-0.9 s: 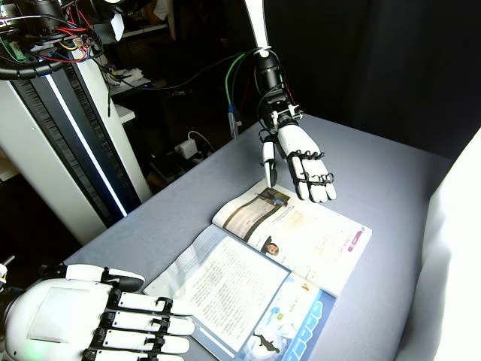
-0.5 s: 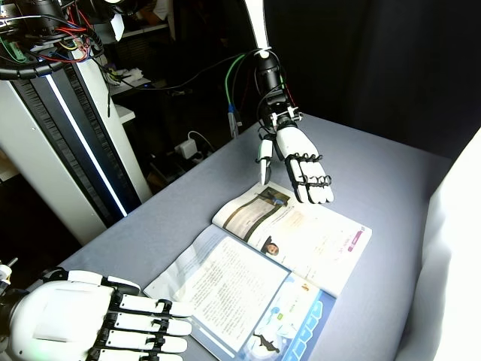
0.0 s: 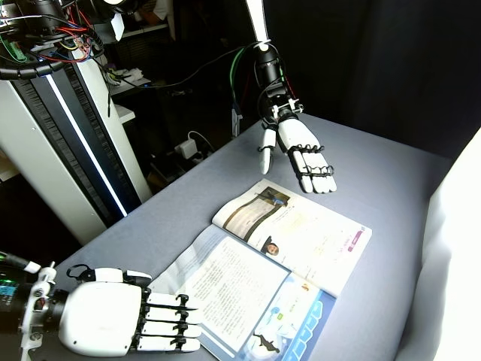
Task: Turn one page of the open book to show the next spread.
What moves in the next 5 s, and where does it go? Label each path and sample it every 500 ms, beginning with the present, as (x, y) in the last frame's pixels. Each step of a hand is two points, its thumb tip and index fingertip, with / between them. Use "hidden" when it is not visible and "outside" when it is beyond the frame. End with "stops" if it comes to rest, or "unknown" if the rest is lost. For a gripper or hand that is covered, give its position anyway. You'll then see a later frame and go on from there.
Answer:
open book: (266, 274) (271, 268) (274, 264) stops
left robot hand: (150, 278)/(199, 302) (162, 268)/(210, 289) (173, 259)/(223, 276) (184, 250)/(236, 264) (204, 223)/(252, 229) (236, 170)/(271, 160) (223, 160)/(261, 147) (199, 161)/(243, 147) (171, 201)/(224, 205) (141, 237)/(196, 248) (120, 245)/(172, 250)
right robot hand: (264, 173)/(308, 192) (263, 173)/(305, 192) (263, 173)/(304, 192) (264, 172)/(304, 190) (265, 172)/(305, 189) (265, 170)/(305, 188) (268, 166)/(310, 182) (272, 161)/(315, 176) (272, 153)/(321, 161) (270, 151)/(324, 152) (269, 156)/(325, 155)

